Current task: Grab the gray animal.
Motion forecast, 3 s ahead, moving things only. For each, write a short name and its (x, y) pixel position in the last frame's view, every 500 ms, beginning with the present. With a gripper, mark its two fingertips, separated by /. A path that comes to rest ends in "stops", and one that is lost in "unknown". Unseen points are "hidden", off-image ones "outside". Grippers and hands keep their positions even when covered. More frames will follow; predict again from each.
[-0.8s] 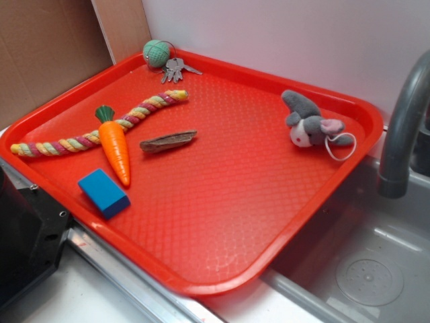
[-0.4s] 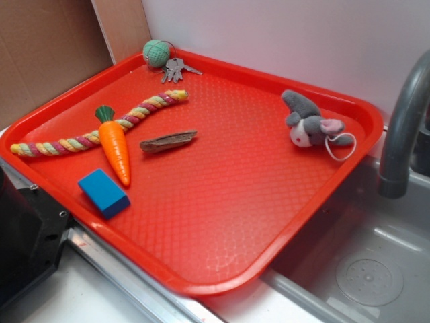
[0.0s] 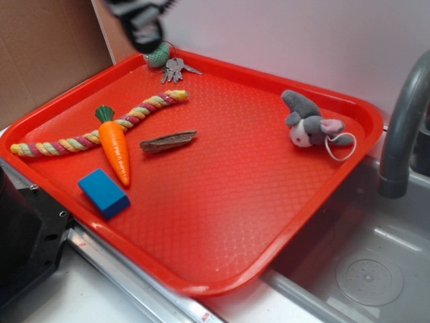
gray plush animal: (313, 122) (313, 122) (313, 122) (313, 122) (283, 123) (246, 123) (208, 124)
robot's right gripper: (125, 19)/(146, 42) (161, 29)/(176, 56) (234, 46)/(241, 83) (296, 75)/(290, 113) (328, 115)/(317, 153) (311, 135)/(304, 166) (217, 122)/(223, 151)

